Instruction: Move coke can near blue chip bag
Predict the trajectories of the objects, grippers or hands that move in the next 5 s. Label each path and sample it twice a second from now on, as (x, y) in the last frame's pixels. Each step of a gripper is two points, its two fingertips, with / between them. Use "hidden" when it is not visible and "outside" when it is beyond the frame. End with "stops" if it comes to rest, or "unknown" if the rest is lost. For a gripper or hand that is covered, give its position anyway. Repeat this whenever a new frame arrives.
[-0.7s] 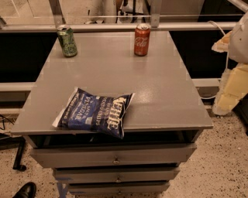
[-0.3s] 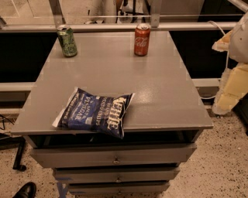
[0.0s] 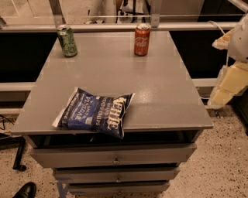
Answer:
red coke can: (142, 39) (142, 39) (142, 39) (142, 39) (142, 39) (142, 39) (141, 39) (140, 39) (139, 43) (137, 49) (134, 54)
robot gripper with yellow fingers: (211, 105)/(214, 45) (194, 80)/(209, 30) (176, 61)/(197, 23) (158, 49)/(178, 23) (141, 48)/(158, 26) (133, 47)/(148, 29) (132, 44)/(142, 31) (134, 41)/(140, 32) (133, 45)/(139, 35) (132, 51)/(137, 40) (129, 56)/(134, 45)

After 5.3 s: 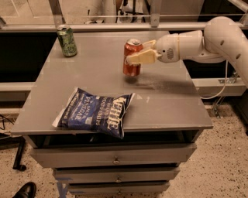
red coke can: (133, 58) (131, 67) (137, 71) (145, 73) (150, 75) (149, 82) (148, 88) stops
robot gripper with yellow fingers: (128, 60)/(133, 48) (126, 69)/(131, 56) (132, 75)/(138, 60) (141, 77)/(146, 61) (148, 79)/(152, 62) (147, 86)/(151, 69) (146, 93)/(150, 75) (148, 98)/(150, 76) (154, 107)/(151, 74) (173, 97)/(166, 61) (192, 87)/(181, 49)

